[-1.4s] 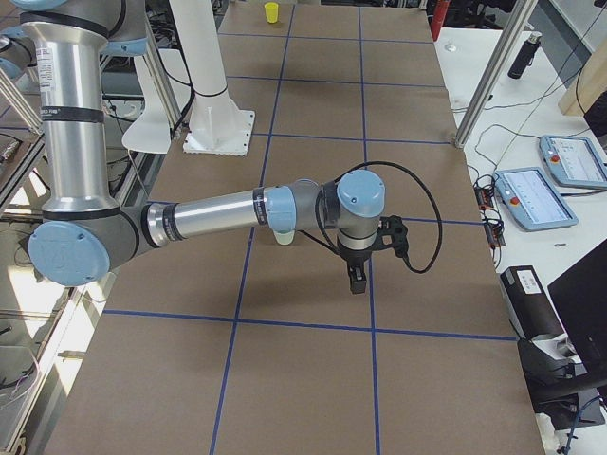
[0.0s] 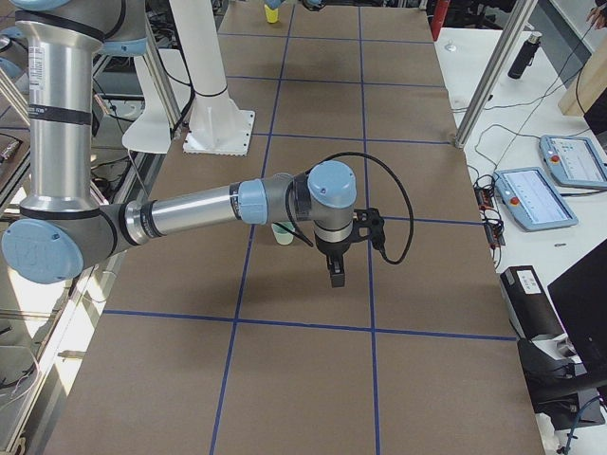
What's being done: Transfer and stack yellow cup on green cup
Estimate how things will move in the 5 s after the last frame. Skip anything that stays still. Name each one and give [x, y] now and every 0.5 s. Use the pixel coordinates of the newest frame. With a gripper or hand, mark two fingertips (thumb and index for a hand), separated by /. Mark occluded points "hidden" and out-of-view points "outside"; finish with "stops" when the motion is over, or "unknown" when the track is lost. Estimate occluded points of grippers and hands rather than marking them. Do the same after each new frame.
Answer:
human hand: [587, 20]/[596, 28] [582, 20]/[590, 29] [576, 21]/[584, 30] [571, 21]/[578, 30] [570, 19]/[577, 29] [569, 17]/[575, 27] [569, 16]/[574, 26] [568, 15]/[573, 25] [568, 14]/[572, 25] [572, 11]/[577, 22] [578, 8]/[583, 19]
robot's left gripper: [294, 0]/[309, 9] [288, 8]/[303, 11] [279, 18]/[293, 18] [274, 21]/[287, 20] [271, 17]/[284, 16] [266, 12]/[279, 10] [265, 12]/[278, 11] [263, 12]/[275, 11] [261, 10]/[273, 8] [260, 10]/[272, 8] [260, 6]/[268, 5]

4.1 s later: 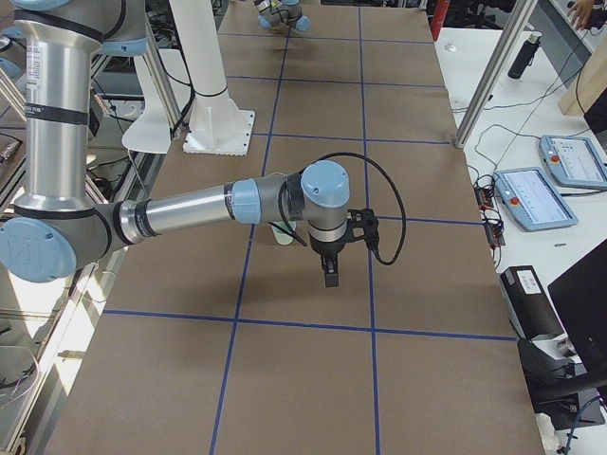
yellow cup: hidden hidden hidden hidden hidden hidden hidden [364, 1] [357, 13] [343, 34] [334, 51]
human hand: [568, 14]/[572, 25] [574, 10]/[578, 21] [579, 6]/[585, 18] outside outside outside outside outside outside outside outside
robot's left gripper: [260, 10]/[273, 8] [260, 9]/[271, 8] [258, 2]/[267, 2] outside outside outside outside outside [354, 4]/[354, 5] [346, 28]/[342, 27] [337, 63]/[331, 61]
robot's right gripper: [327, 249]/[331, 281] [327, 248]/[331, 281] [327, 248]/[331, 280] [327, 248]/[331, 281] [322, 250]/[326, 282] [320, 252]/[322, 285] [322, 250]/[322, 282] [325, 240]/[322, 273] [348, 208]/[349, 239] [371, 164]/[377, 191] [367, 136]/[375, 160]

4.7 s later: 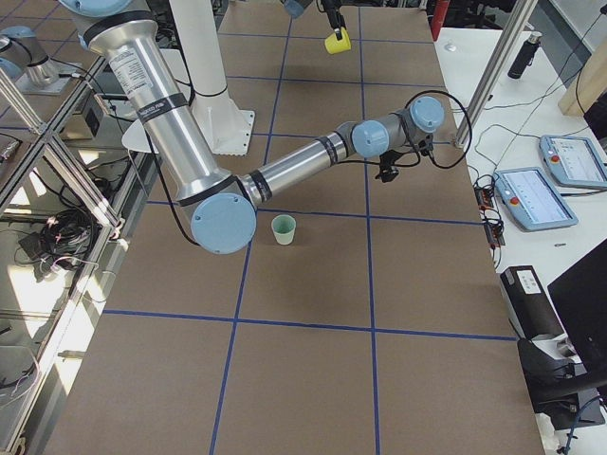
yellow cup: [338, 42] [333, 56] [327, 71] [320, 83] [305, 87] [293, 94] [281, 100] stops
robot's left gripper: [343, 41]/[339, 39] [333, 73]/[327, 71] [330, 80]/[324, 79] [328, 82]/[323, 80] [313, 87]/[306, 84] [300, 94]/[292, 90] [288, 101]/[280, 97] stops
robot's right gripper: [370, 151]/[377, 177] [366, 131]/[375, 154] [361, 117]/[371, 140] [350, 105]/[354, 128] [335, 96]/[334, 120] [318, 88]/[316, 112] [312, 86]/[309, 109] [307, 88]/[303, 111] [305, 91]/[302, 114] [303, 94]/[301, 117] [297, 97]/[295, 118]

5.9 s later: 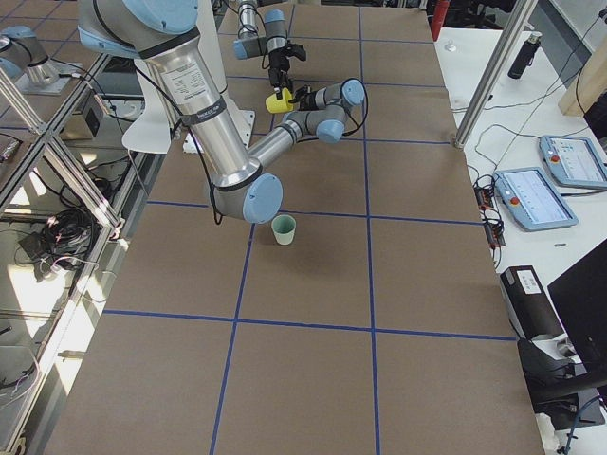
yellow cup: [279, 101] [279, 101] [279, 101] [279, 102] [281, 102] [282, 103] [283, 104] [284, 105] [285, 106] [299, 113] [329, 127]
robot's right gripper: [289, 102]/[287, 118] [288, 107]/[287, 116] [286, 108]/[286, 116] [286, 108]/[285, 116] [285, 109]/[284, 117] [285, 110]/[284, 118] [285, 111]/[284, 118] [285, 113]/[284, 117] [285, 116]/[285, 117] [295, 117]/[295, 118] [338, 130]/[338, 131]

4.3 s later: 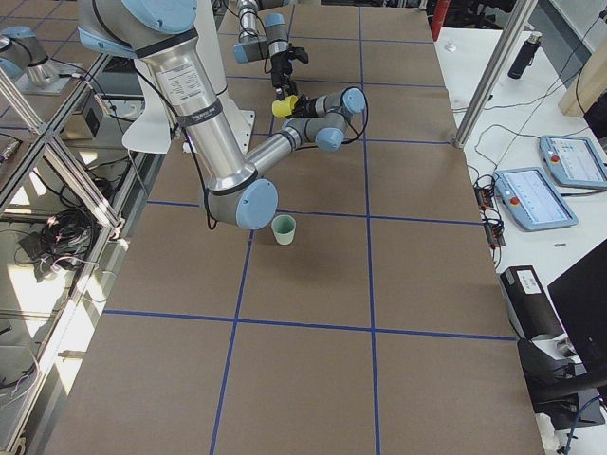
yellow cup: [285, 106] [315, 121] [345, 135] [353, 156] [337, 177] [316, 194] [304, 204] [294, 212] [289, 215] stops
robot's left gripper: [293, 105]/[282, 100] [294, 104]/[283, 99] [299, 102]/[288, 98] [313, 97]/[305, 97] [334, 70]/[329, 74] [343, 44]/[340, 50] [344, 37]/[341, 43] stops
robot's right gripper: [287, 116]/[287, 117] [316, 123]/[316, 124] [356, 139]/[357, 140] [359, 165]/[359, 166] [339, 182]/[339, 183] [318, 201]/[318, 202] [303, 202]/[303, 203] [295, 219]/[295, 220] stops

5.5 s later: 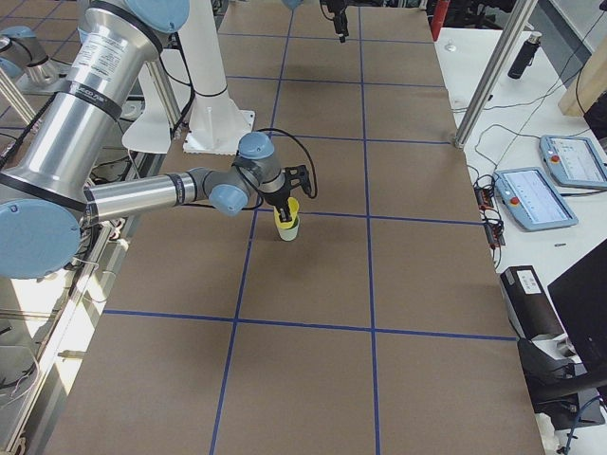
robot's left gripper: [345, 36]/[342, 42] [345, 36]/[342, 42] [345, 36]/[342, 42] [345, 36]/[343, 42] [355, 18]/[351, 26] outside outside outside outside stops
robot's right gripper: [289, 219]/[290, 220] [287, 224]/[287, 225] [291, 211]/[294, 224] [301, 207]/[304, 223] [319, 226]/[325, 248] [328, 249]/[337, 272] [344, 257]/[349, 286] [345, 264]/[346, 295] [344, 269]/[343, 301] stops

